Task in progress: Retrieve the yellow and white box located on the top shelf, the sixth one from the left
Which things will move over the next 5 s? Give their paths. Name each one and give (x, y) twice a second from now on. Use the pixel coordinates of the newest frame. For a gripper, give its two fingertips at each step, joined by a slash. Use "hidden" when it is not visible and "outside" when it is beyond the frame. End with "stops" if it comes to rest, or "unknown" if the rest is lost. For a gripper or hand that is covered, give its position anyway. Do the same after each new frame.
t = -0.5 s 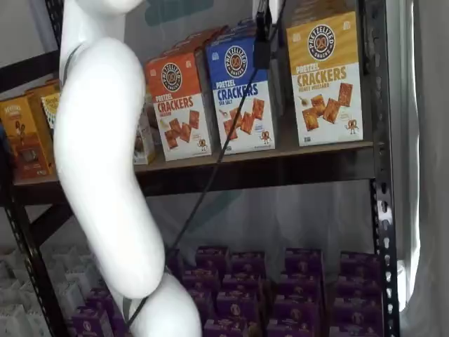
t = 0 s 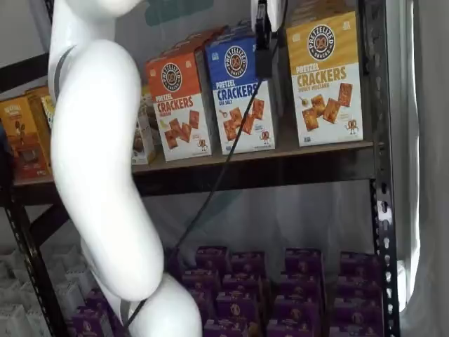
yellow and white pretzel crackers box: (326, 80) (326, 80) (326, 80) (326, 80) (326, 80) (326, 80) (326, 81) (325, 81) (325, 82) (316, 81) (305, 79)
gripper: (263, 74)/(270, 62) (265, 52)/(272, 35) (274, 34)/(280, 16) (290, 30)/(294, 7) (304, 35)/(307, 13) (306, 45)/(309, 27) (308, 48)/(310, 35) (310, 47)/(311, 37) (310, 48)/(311, 39) (301, 46)/(303, 37) (289, 41)/(292, 30)

